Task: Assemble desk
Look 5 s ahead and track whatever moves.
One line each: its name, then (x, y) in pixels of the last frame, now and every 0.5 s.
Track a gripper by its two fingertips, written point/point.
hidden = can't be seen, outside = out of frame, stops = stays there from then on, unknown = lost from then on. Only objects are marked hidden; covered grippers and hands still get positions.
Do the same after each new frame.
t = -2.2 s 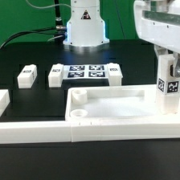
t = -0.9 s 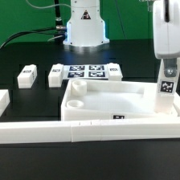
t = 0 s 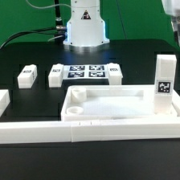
gripper: (178, 41)/outside (178, 41)/outside (166, 45)/outside (163, 47)/outside (133, 63)/(162, 64) (130, 65)/(160, 64) (104, 70)/(131, 69) (104, 70)/(130, 69) (105, 71)/(131, 71) (101, 78)/(126, 79) (108, 78)/(119, 79)

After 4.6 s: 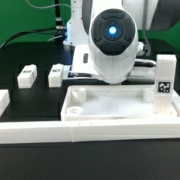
white desk leg: (114, 75) (113, 75) (113, 72) (103, 56) (103, 46) (101, 44) (102, 48) (94, 52) (81, 55) (71, 65) (72, 67)
gripper: (102, 78)/(125, 79) (108, 78)/(119, 79) (108, 77)/(119, 78) (93, 50)/(105, 51) (97, 49)/(110, 49) (86, 38)/(100, 37) (89, 38)/(104, 37) (96, 39)/(112, 38) (65, 34)/(81, 34) (61, 47)/(78, 47) (63, 48)/(80, 49)

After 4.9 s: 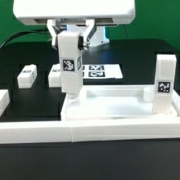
white desk leg: (165, 85) (165, 85) (165, 84) (165, 83) (164, 82) (165, 82) (164, 81) stops
white desk leg: (71, 66) (75, 72) (75, 76) (73, 77) (75, 77) (77, 79) (77, 82) stops
gripper: (61, 47)/(78, 47) (70, 54)/(86, 54) (63, 56)/(79, 57) (65, 57)/(81, 58) (66, 57)/(82, 58) (69, 60)/(86, 60) (69, 63)/(85, 64) (61, 63)/(93, 64) (59, 63)/(95, 65) (48, 50)/(85, 49) (53, 52)/(89, 49)

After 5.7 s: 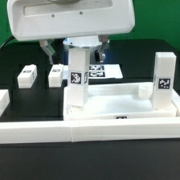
white desk leg: (164, 81) (165, 82) (168, 83) (169, 84) stops
white desk leg: (78, 80) (79, 80) (80, 80) (79, 82) (78, 83) (78, 83) (78, 83) (78, 83) (79, 83) (78, 84) (77, 84)
white desk top panel: (118, 103) (119, 103) (122, 104) (123, 105) stops
gripper: (58, 63)/(95, 61) (69, 63)/(85, 62) (70, 63)/(83, 64) (71, 64)/(75, 67) (71, 64)/(69, 68) (74, 62)/(93, 66) (69, 64)/(101, 63) (59, 64)/(98, 59) (67, 63)/(84, 62) (64, 63)/(73, 64) (65, 62)/(66, 64)

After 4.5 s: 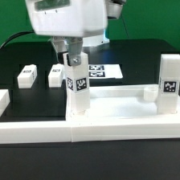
gripper: (64, 63)/(73, 64) (65, 62)/(66, 64) (67, 64)/(88, 67) (58, 67)/(93, 65) (65, 71)/(95, 68) (70, 70)/(85, 70) (77, 70)/(80, 74) (74, 71)/(82, 73) (62, 72)/(94, 71) (60, 72)/(90, 69) (66, 71)/(82, 70)

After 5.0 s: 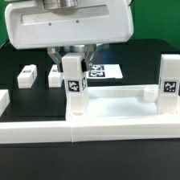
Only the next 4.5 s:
gripper: (66, 71)/(82, 70) (72, 70)/(77, 74) (75, 70)/(78, 75) (65, 69)/(92, 73) (58, 73)/(96, 69) (69, 74)/(89, 71) (70, 72)/(85, 73) (73, 72)/(75, 77) (65, 72)/(84, 77) (61, 75)/(92, 75)

